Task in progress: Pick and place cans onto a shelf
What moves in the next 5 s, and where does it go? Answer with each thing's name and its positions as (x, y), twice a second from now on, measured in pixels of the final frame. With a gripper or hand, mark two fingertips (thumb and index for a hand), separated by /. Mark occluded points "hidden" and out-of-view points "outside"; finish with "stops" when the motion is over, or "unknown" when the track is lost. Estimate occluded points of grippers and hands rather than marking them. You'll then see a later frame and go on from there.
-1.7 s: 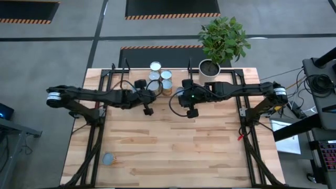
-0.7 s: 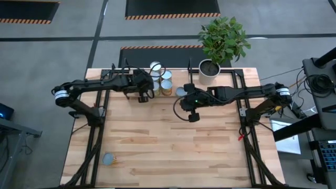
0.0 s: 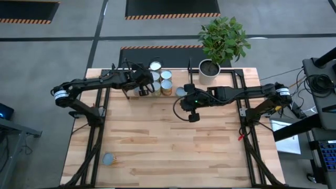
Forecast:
robot's left gripper: (147, 77)/(147, 77) (148, 76)/(148, 76) (148, 80)/(148, 80) (149, 117)/(149, 117) (119, 155)/(119, 155) (106, 163)/(112, 164) (100, 158)/(114, 163) (102, 157)/(114, 162) (105, 158)/(114, 163) (131, 149)/(135, 159) (139, 106)/(139, 118)
robot's right gripper: (180, 104)/(180, 104) (180, 104)/(180, 104) (180, 106)/(180, 106) (180, 107)/(180, 107) (185, 107)/(185, 107) (185, 107)/(185, 107) (185, 107)/(185, 107) (185, 107)/(185, 107) (186, 107)/(186, 107) (191, 110)/(191, 110) (191, 111)/(191, 111)

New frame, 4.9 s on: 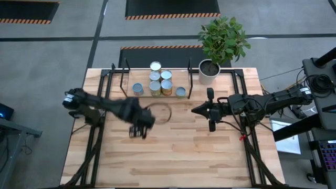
hand on the left: outside outside (112, 188)/(106, 179) (113, 186)/(109, 174) (111, 185)/(111, 170) (110, 184)/(113, 167) stops
robot's left gripper: (136, 115)/(137, 126) (138, 77)/(137, 88) (135, 60)/(138, 69) (134, 64)/(136, 73) (135, 67)/(137, 75) (136, 66)/(136, 75) (136, 65)/(135, 73) (136, 64)/(135, 73) (135, 65)/(135, 74) (134, 68)/(134, 76) (134, 67)/(134, 76)

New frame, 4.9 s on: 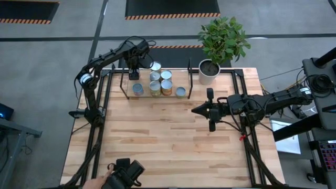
robot's left gripper: (134, 67)/(134, 76) (134, 68)/(134, 77) (135, 66)/(134, 77) (135, 63)/(139, 73) (136, 69)/(137, 70) (137, 71)/(137, 71) (138, 71)/(138, 71) (137, 72)/(137, 72) (138, 74)/(138, 74) (136, 76)/(136, 76) (139, 74)/(139, 74)

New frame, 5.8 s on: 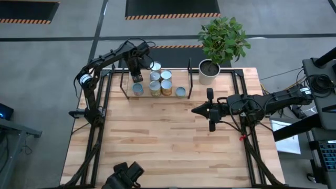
robot's left gripper: (136, 76)/(136, 76) (134, 80)/(134, 80) (131, 76)/(131, 76) (134, 73)/(134, 73) (137, 71)/(137, 71) (137, 75)/(137, 75) (138, 78)/(138, 78) (139, 79)/(139, 79) (139, 76)/(139, 76) (159, 90)/(159, 90) (143, 120)/(143, 120)

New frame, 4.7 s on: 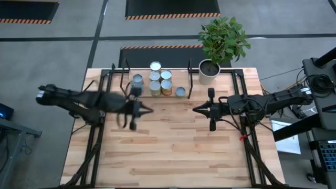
robot's left gripper: (155, 108)/(155, 108) (139, 120)/(139, 120) (132, 116)/(132, 116) (127, 113)/(127, 113) (130, 117)/(130, 117) stops
robot's right gripper: (192, 110)/(192, 110) (198, 109)/(198, 109) (205, 109)/(205, 109) (214, 105)/(214, 105) (216, 100)/(216, 100) stops

